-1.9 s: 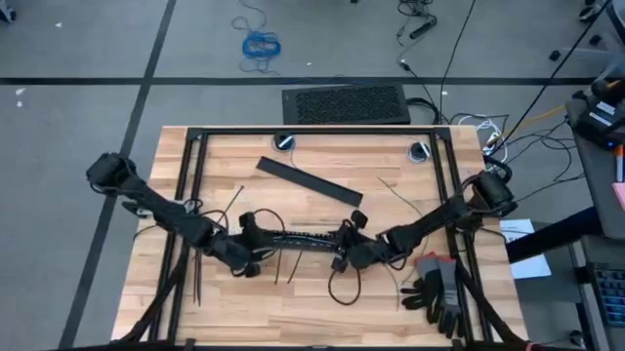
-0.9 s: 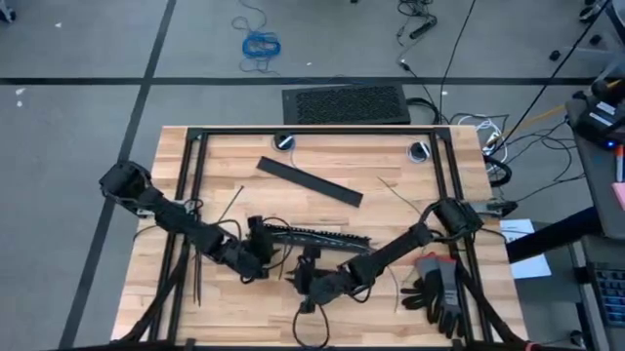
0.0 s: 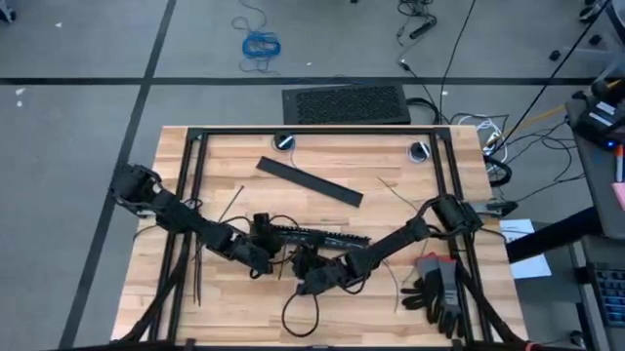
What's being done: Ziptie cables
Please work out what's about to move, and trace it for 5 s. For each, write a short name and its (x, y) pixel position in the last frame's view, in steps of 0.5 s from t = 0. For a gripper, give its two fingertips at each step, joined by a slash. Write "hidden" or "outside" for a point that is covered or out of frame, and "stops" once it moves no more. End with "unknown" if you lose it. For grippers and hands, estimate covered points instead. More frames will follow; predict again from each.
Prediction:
black slotted cable duct: (314, 239) (313, 230) (315, 236) (316, 238) (321, 241) (318, 245) (319, 253) stops
black zip tie: (290, 256) (292, 258) (291, 264) (293, 268) (294, 267) (299, 268) (297, 273) (300, 272) (302, 274) (306, 278) (308, 276)
thin gray cables: (342, 247) (340, 232) (341, 237) (342, 239) (347, 241) (345, 245) (345, 253) stops
left gripper: (284, 236)/(283, 243) (287, 233)/(287, 240) (293, 237)/(293, 244) (296, 239)/(296, 245) (301, 241)/(301, 247) (298, 246)/(298, 252) (296, 253)/(296, 258) stops
right gripper: (288, 253)/(287, 258) (290, 249)/(289, 253) (291, 250)/(290, 255) (293, 252)/(292, 256) (295, 247)/(294, 252) (296, 249)/(295, 253) (296, 253)/(295, 258) (296, 254)/(295, 259) (294, 255)/(293, 261) (289, 256)/(290, 270) (298, 256)/(298, 269)

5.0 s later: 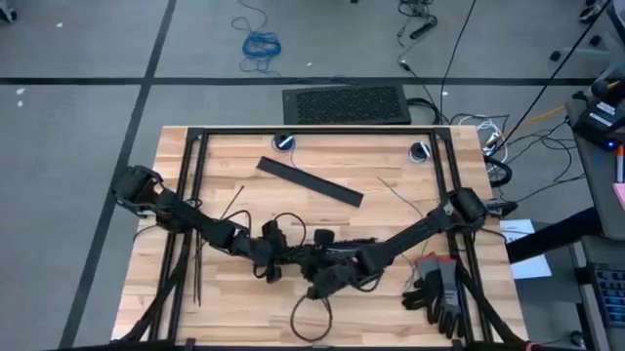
black zip tie: (308, 276) (305, 274) (290, 274) (295, 284) (296, 288) (300, 287) (306, 286) stops
left gripper: (300, 252)/(300, 257) (300, 252)/(300, 257) (300, 252)/(300, 257) (300, 252)/(300, 257) (297, 260)/(296, 266) (306, 259)/(305, 270) (320, 257)/(319, 273) (321, 253)/(320, 267) (322, 254)/(322, 264) (323, 254)/(323, 261) (322, 251)/(322, 258)
right gripper: (298, 256)/(298, 269) (301, 261)/(300, 267) (292, 259)/(291, 265) (296, 275)/(296, 281) (306, 277)/(305, 281) (322, 275)/(321, 279) (339, 273)/(338, 277) stops

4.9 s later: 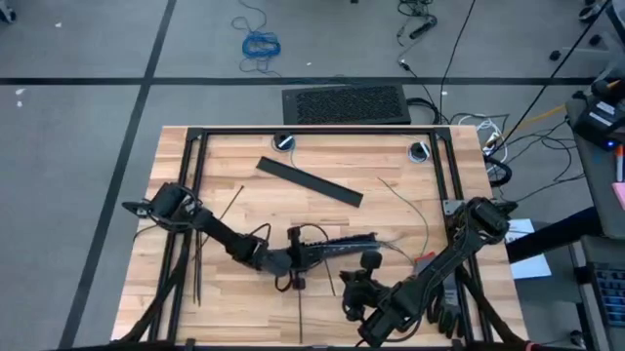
thin gray cables: (345, 247) (346, 251) (347, 255) (348, 256) (349, 256) (349, 257) (349, 258) stops
left gripper: (322, 251)/(322, 257) (323, 253)/(323, 259) (325, 255)/(325, 261) (327, 257)/(327, 262) (330, 257)/(330, 262) (330, 258)/(330, 263) (329, 258)/(329, 263) (327, 261)/(327, 266) (326, 265)/(325, 270) stops
right gripper: (340, 272)/(339, 277) (334, 271)/(332, 279) (328, 270)/(326, 281) (326, 269)/(323, 282) stops

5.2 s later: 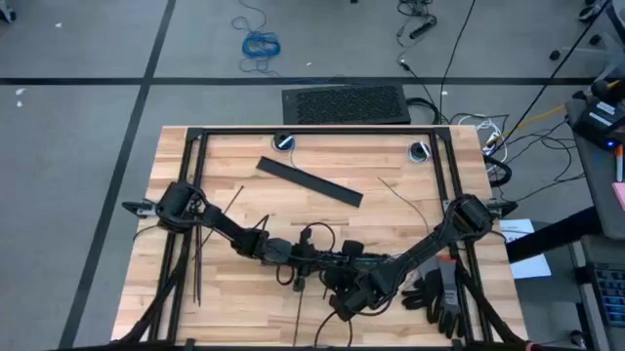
black zip tie: (307, 290) (311, 288) (311, 286) (319, 286) (322, 285) (321, 288) (318, 291) (313, 293) (308, 291) stops
left gripper: (328, 259)/(325, 273) (328, 254)/(327, 270) (332, 252)/(331, 268) (339, 254)/(338, 266) (340, 257)/(339, 264) (340, 261)/(339, 266) (339, 266)/(338, 271) (335, 270)/(334, 275) (332, 267)/(330, 275) (330, 264)/(328, 275) (327, 266)/(325, 276)
right gripper: (323, 268)/(321, 279) (329, 264)/(327, 274) (329, 263)/(327, 272) (331, 263)/(329, 271) (334, 263)/(332, 270) (335, 264)/(333, 270) (334, 266)/(332, 271) (330, 268)/(328, 273) (327, 270)/(325, 275) stops

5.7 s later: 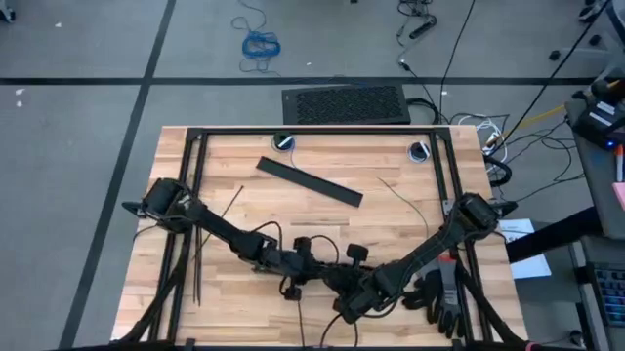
black slotted cable duct: (317, 270) (317, 270) (317, 270) (317, 270) (317, 270) (318, 268) (320, 265) (323, 263) (325, 263) stops
thin gray cables: (342, 273) (342, 273) (342, 273) (342, 273) (342, 273) (342, 271) (344, 266) (347, 263) (349, 263) stops
left gripper: (323, 268)/(321, 277) (323, 268)/(321, 277) (324, 268)/(322, 277) (326, 269)/(324, 277) (326, 269)/(324, 276) (327, 267)/(325, 273) (329, 264)/(329, 269) (333, 263)/(332, 268) (335, 263)/(334, 268) stops
right gripper: (325, 272)/(323, 277) (325, 272)/(323, 277) (325, 272)/(323, 277) (325, 272)/(323, 277) (325, 272)/(323, 277) (325, 272)/(323, 277) (323, 270)/(321, 275) (323, 268)/(321, 274) (327, 268)/(324, 274) (331, 267)/(327, 275) (336, 265)/(331, 273)

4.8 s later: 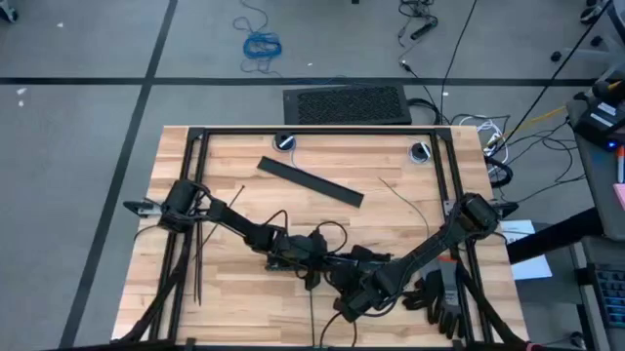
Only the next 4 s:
right gripper: (333, 267)/(329, 275) (340, 262)/(332, 271) (343, 259)/(333, 268) (344, 259)/(334, 268) (344, 258)/(334, 266) (341, 254)/(331, 263) stops

